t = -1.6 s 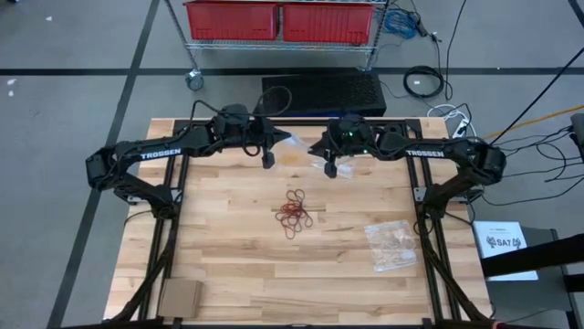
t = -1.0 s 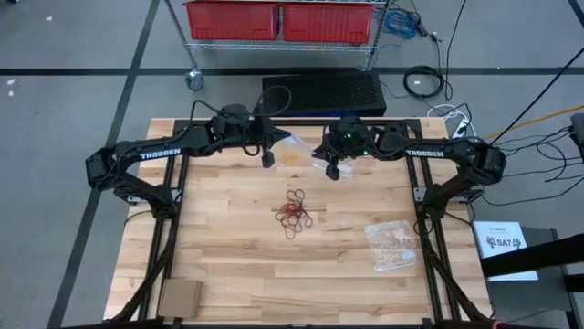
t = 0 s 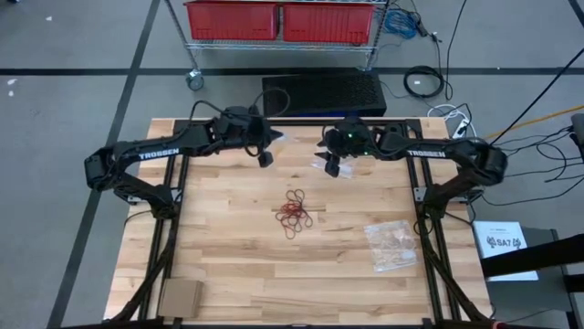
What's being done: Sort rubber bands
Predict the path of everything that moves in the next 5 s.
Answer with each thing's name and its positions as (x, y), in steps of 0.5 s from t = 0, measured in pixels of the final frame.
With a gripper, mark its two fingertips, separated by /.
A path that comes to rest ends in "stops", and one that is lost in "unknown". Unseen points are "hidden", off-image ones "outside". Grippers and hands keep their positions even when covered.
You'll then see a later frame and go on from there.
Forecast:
clear bag with yellow rubber bands: (266, 144) (262, 151) (258, 157) (255, 162) stops
empty clear zip bag: (336, 158) (336, 158) (336, 158) (336, 158) (334, 158) (324, 159) (319, 163) stops
robot's left gripper: (281, 134)/(281, 134) (252, 137)/(252, 137) (240, 134)/(246, 141) (263, 141)/(266, 149) (267, 141)/(270, 149) (278, 145)/(279, 154) (291, 147)/(291, 157) (299, 155)/(298, 165) stops
robot's right gripper: (315, 153)/(317, 146) (318, 152)/(321, 143) (324, 159)/(328, 148) (327, 174)/(330, 164) (329, 172)/(330, 170) (324, 164)/(324, 164) stops

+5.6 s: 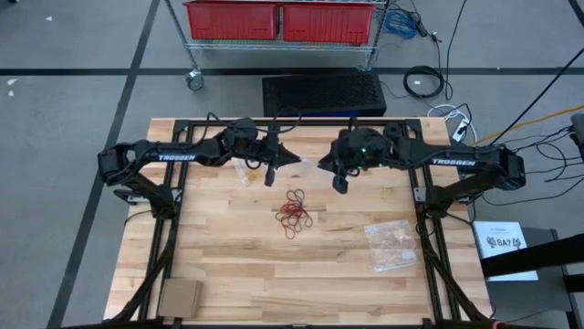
robot's right gripper: (318, 165)/(319, 163) (302, 165)/(304, 157) (303, 161)/(304, 157) (308, 162)/(309, 161) (321, 168)/(321, 168) (330, 173)/(330, 172) (334, 175)/(334, 173) (333, 171)/(335, 161) (316, 158)/(316, 158) (311, 160)/(311, 160) (316, 157)/(316, 157)

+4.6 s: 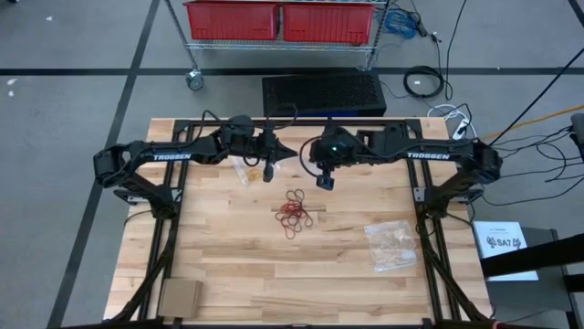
empty clear zip bag: (317, 162) (315, 162) (315, 162) (315, 162) (315, 162) (314, 162) (312, 163) (308, 168) (305, 174) (303, 178) (302, 179)
robot's right gripper: (310, 161)/(310, 161) (315, 159)/(315, 159) (313, 162)/(313, 162) (313, 158)/(313, 158) (314, 160)/(314, 160) (311, 161)/(311, 161) (302, 161)/(302, 161) (298, 158)/(298, 158) (292, 179)/(294, 173) (289, 181)/(289, 181) (288, 181)/(289, 179)

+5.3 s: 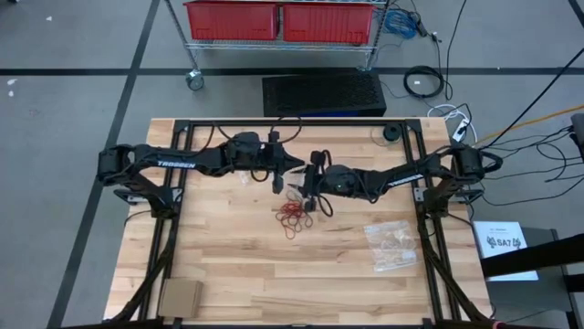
empty clear zip bag: (304, 179) (313, 174) (317, 172) (318, 171) (320, 171) (321, 171) (322, 170) (323, 169) (323, 169) (321, 170) (321, 174)
robot's right gripper: (289, 182)/(290, 171) (293, 173)/(297, 164) (294, 172)/(295, 169) (308, 174)/(308, 174) (310, 175)/(312, 170) (315, 177)/(318, 167) (308, 172)/(311, 164) (317, 164)/(317, 164) (321, 163)/(321, 163) (320, 169)/(320, 169) (322, 174)/(322, 174)

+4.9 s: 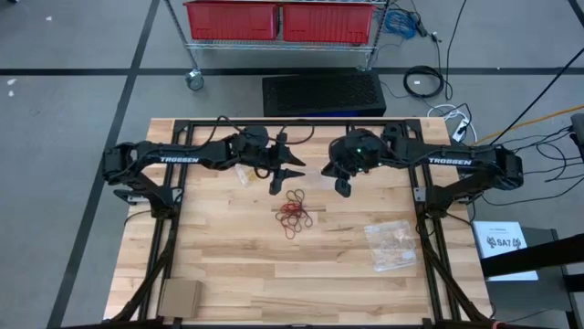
empty clear zip bag: (321, 174) (322, 176) (323, 176) (324, 176) (323, 177) (318, 180) (314, 183) (315, 178) (317, 173) (320, 170) (321, 168)
robot's left gripper: (304, 166)/(304, 174) (308, 167)/(308, 176) (309, 170)/(309, 170) (309, 169)/(309, 169) (309, 167)/(309, 167) (309, 167)/(309, 167) (308, 162)/(308, 162) stops
robot's right gripper: (322, 173)/(322, 173) (323, 175)/(323, 175) (324, 174)/(324, 174) (328, 170)/(329, 166) (327, 175)/(327, 174) (315, 172)/(315, 172) (311, 175)/(311, 175) (310, 169)/(310, 169) (304, 170)/(304, 170) (305, 171)/(307, 169) (322, 175)/(326, 167)

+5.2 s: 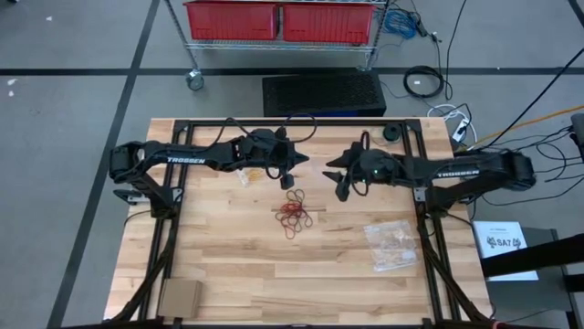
robot's left gripper: (308, 159)/(308, 159) (307, 159)/(307, 159) (307, 159)/(307, 159) (308, 159)/(308, 159) (307, 159)/(308, 161) (309, 162)/(310, 172) (306, 168)/(306, 177) (306, 169)/(306, 175) (307, 167)/(307, 167) stops
robot's right gripper: (323, 172)/(326, 165) (316, 169)/(318, 164) (318, 166)/(320, 161) (317, 162)/(318, 161) (324, 160)/(324, 160) (330, 170)/(330, 170) (321, 171)/(321, 171) (319, 170)/(319, 170) (326, 174)/(327, 169) (338, 172)/(338, 171) (317, 174)/(317, 174)

